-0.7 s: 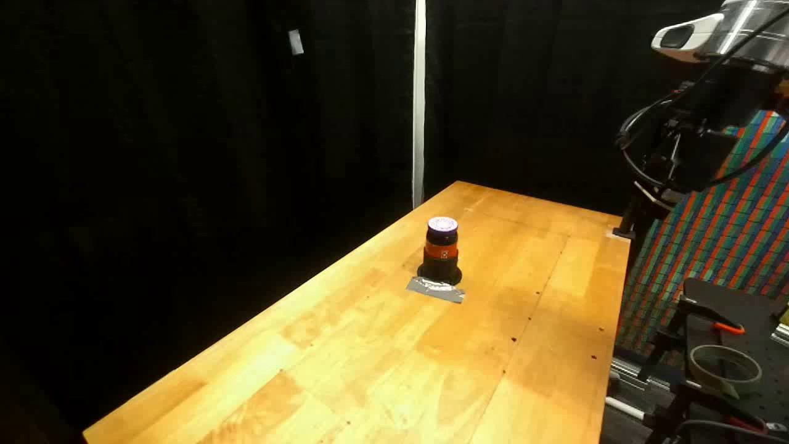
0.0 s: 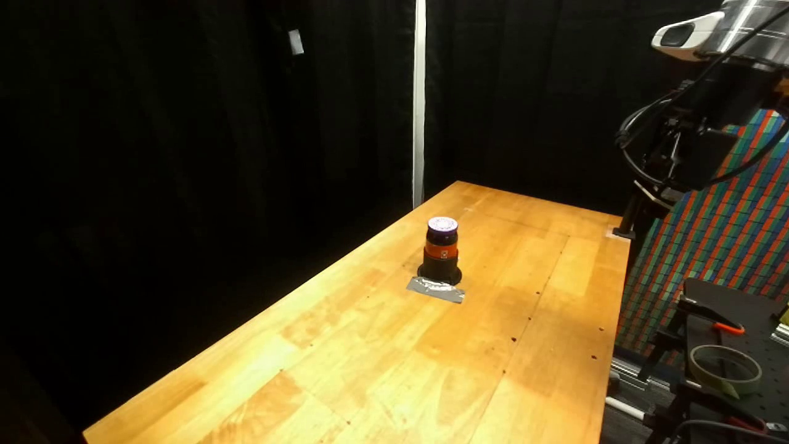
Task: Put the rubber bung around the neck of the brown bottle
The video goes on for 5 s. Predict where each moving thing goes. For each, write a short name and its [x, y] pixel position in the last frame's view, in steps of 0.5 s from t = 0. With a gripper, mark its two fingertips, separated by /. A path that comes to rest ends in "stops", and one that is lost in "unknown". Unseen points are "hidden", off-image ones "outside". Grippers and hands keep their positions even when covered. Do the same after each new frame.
thin beige rubber band: [653, 196] [653, 196] [653, 196] [653, 196] [653, 196] [594, 200] [507, 196] [444, 196] [431, 205] [440, 213] [439, 222]
gripper: [634, 194]/[650, 214] [634, 194]/[650, 214] [634, 194]/[650, 214] [634, 194]/[650, 214] [634, 194]/[650, 214] [599, 191]/[606, 212] [516, 193]/[494, 212] [451, 190]/[415, 203] [445, 209]/[410, 222] [454, 216]/[424, 228] [452, 228]/[425, 241]

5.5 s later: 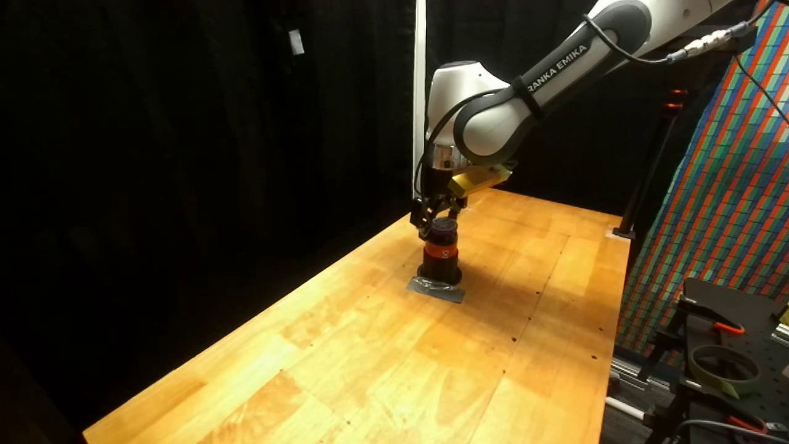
thin beige rubber band: [438, 222] [433, 225] [431, 228] [436, 234] [445, 235] [454, 239] [451, 240] [447, 238] stops
gripper: [450, 226]/[424, 238] [446, 227]/[420, 240] [441, 229]/[415, 241] [447, 237]/[422, 250] [458, 237]/[433, 248] [466, 240]/[442, 252] [468, 242]/[450, 252] [468, 239]/[464, 242] [483, 222]/[480, 223] [484, 241]/[478, 245] [498, 261]/[487, 280]

